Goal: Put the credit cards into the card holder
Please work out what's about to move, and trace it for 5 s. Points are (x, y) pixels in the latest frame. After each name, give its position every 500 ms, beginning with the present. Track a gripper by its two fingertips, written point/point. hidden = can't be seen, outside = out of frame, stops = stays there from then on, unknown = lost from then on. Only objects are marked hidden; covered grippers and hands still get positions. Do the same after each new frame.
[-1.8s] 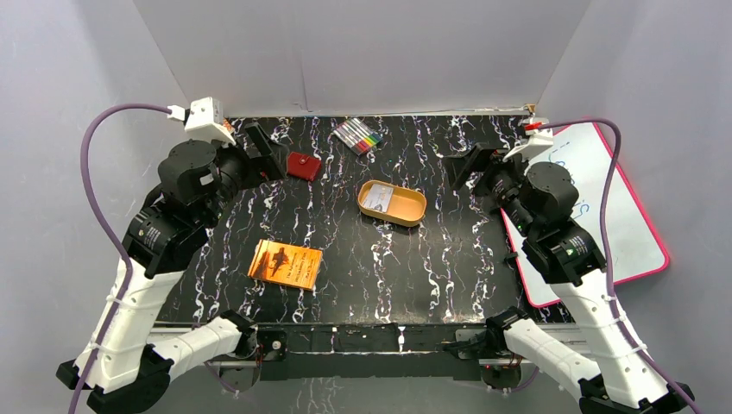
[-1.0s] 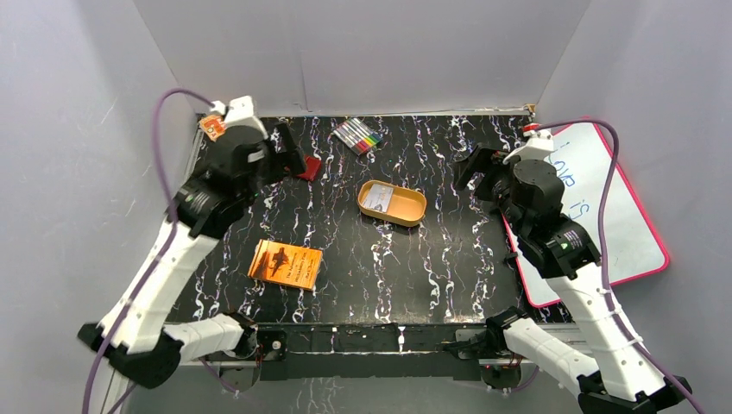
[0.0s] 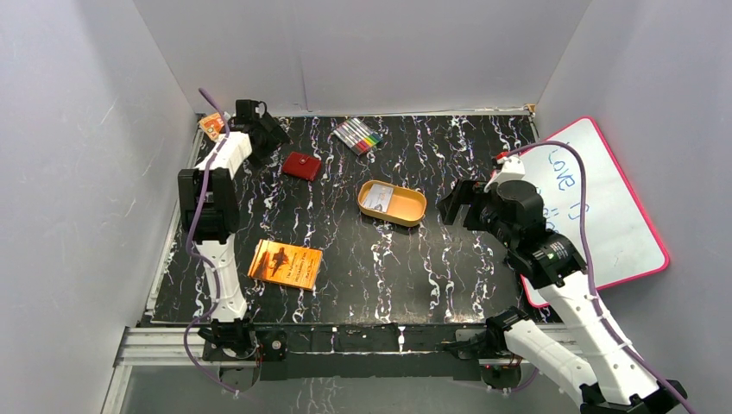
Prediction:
red card holder: (302, 167) (303, 167) (311, 169) (327, 174) (334, 175) (334, 175) (333, 176) (327, 195) (331, 234) (334, 261) (334, 261)
robot's left gripper: (269, 160)/(288, 143) (283, 160)/(299, 147) (301, 162)/(314, 155) (317, 180)/(327, 176) (307, 155)/(324, 149) (323, 158)/(343, 155) (329, 163)/(348, 164) (322, 191)/(342, 193) (334, 241)/(354, 245) (325, 215)/(352, 215) (301, 250)/(327, 243)
robot's right gripper: (438, 203)/(471, 205) (436, 204)/(469, 206) (440, 203)/(473, 205) (439, 209)/(471, 210) (440, 212)/(473, 213) (442, 214)/(475, 214) (442, 214)/(475, 214) (444, 213)/(477, 214) (443, 217)/(475, 218) (436, 218)/(468, 220) (417, 226)/(445, 227)

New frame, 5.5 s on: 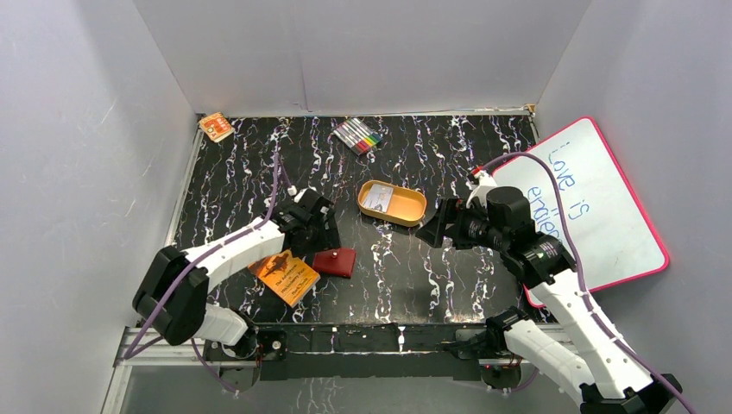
red card holder: (334, 261) (343, 264) (354, 269) (360, 271) (360, 271) (362, 275) (364, 280) stops
robot's left gripper: (313, 251)/(336, 246) (329, 253)/(349, 252) (347, 253)/(366, 254) (320, 235)/(346, 232) (325, 257)/(348, 253) (333, 275)/(352, 268) (335, 282)/(352, 276) (346, 276)/(359, 272) (352, 272)/(362, 270) (348, 264)/(359, 262) (363, 259)/(368, 258)
robot's right gripper: (417, 232)/(444, 232) (418, 235)/(445, 235) (419, 243)/(446, 242) (394, 251)/(423, 246) (380, 234)/(409, 231) (374, 258)/(398, 256) (369, 267)/(385, 265) (375, 283)/(385, 282) (377, 285)/(391, 283) (380, 278)/(397, 276) (375, 275)/(394, 272)

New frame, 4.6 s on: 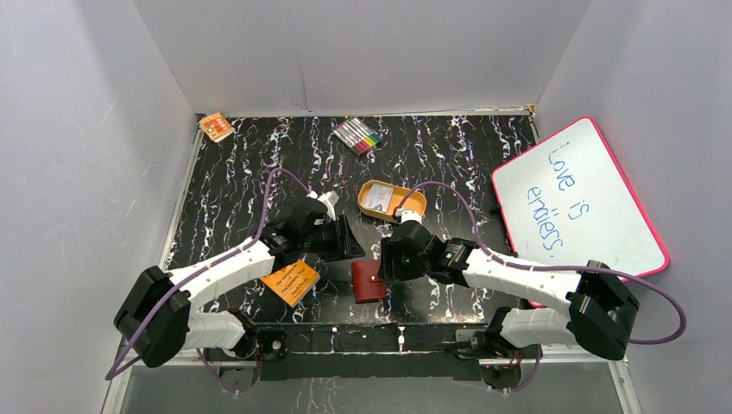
robot's left gripper: (356, 256)/(364, 254) (366, 261)/(368, 261) (365, 266)/(365, 266) (365, 267)/(365, 267) (365, 267)/(365, 267) (366, 267)/(366, 267) (367, 267)/(367, 267) (370, 267)/(370, 267) (367, 266)/(374, 264) (356, 267)/(375, 262) (356, 268)/(374, 262)
robot's right gripper: (379, 274)/(397, 271) (375, 279)/(394, 274) (369, 280)/(388, 275) (364, 279)/(384, 273) (369, 278)/(387, 272) (375, 275)/(382, 273) (380, 273)/(380, 273) (386, 272)/(386, 272) (393, 272)/(393, 272) (386, 269)/(386, 269) (381, 269)/(381, 269)

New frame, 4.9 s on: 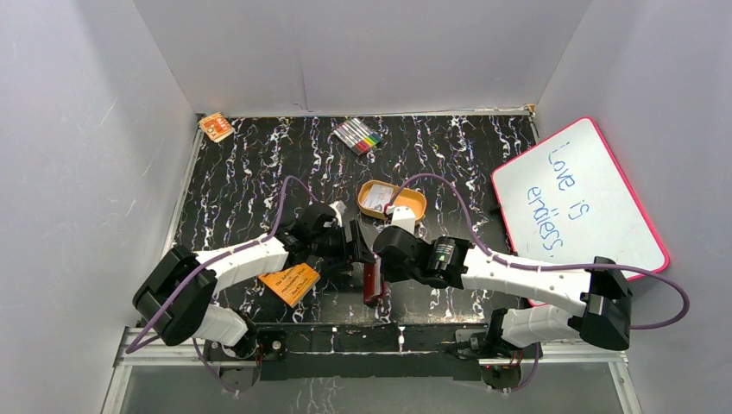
red card holder: (375, 282) (374, 284) (372, 285) (371, 286) (368, 286) (365, 285) stops
robot's left gripper: (356, 268)/(375, 262) (357, 268)/(366, 265) (357, 268)/(357, 268) (356, 270)/(356, 270) (355, 271)/(355, 271) (355, 271)/(355, 271) (340, 274)/(354, 271) (327, 254)/(353, 248) (349, 265)/(368, 261) (353, 274)/(372, 271) (354, 278)/(374, 277)
robot's right gripper: (383, 269)/(383, 269) (381, 269)/(381, 269) (396, 275)/(396, 275) (399, 289)/(416, 289) (395, 285)/(416, 290) (394, 285)/(402, 287) (396, 279)/(396, 279) (392, 278)/(392, 278) stops

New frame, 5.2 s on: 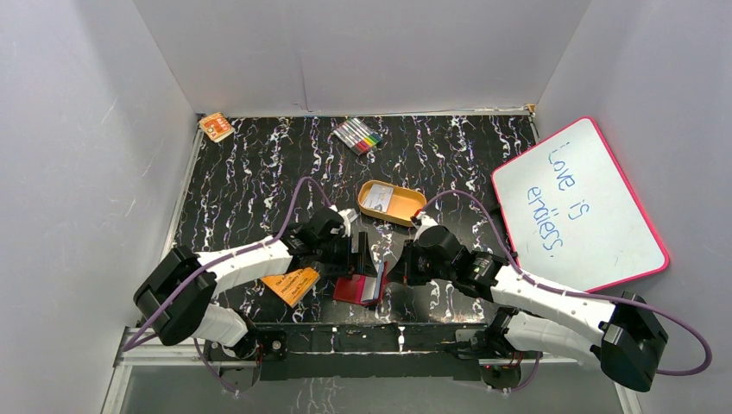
robot's left gripper: (355, 276)/(376, 275) (359, 278)/(379, 279) (362, 278)/(373, 279) (365, 276)/(369, 277) (349, 271)/(353, 272) (337, 254)/(357, 255) (359, 266)/(380, 269) (361, 275)/(383, 280) stops

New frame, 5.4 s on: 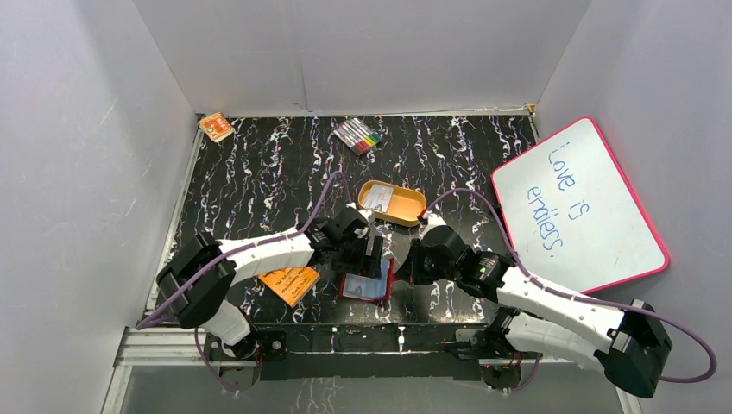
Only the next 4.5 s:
red card holder: (367, 281) (368, 281) (373, 282) (388, 285) (398, 286) (398, 286) (382, 282) (376, 281) stops
robot's left gripper: (357, 271)/(379, 276) (347, 264)/(372, 270) (357, 264)/(381, 270) (346, 254)/(372, 258) (336, 258)/(363, 261) (339, 262)/(365, 263) (335, 266)/(359, 266) (317, 259)/(343, 258) (305, 262)/(331, 260) (301, 266)/(327, 263)
robot's right gripper: (398, 274)/(398, 274) (399, 274)/(399, 274) (403, 278)/(403, 278) (411, 282)/(432, 283) (398, 272)/(420, 273) (411, 286)/(433, 291) (393, 276)/(411, 281) (383, 219)/(409, 225) (387, 198)/(407, 208) (381, 194)/(397, 203)

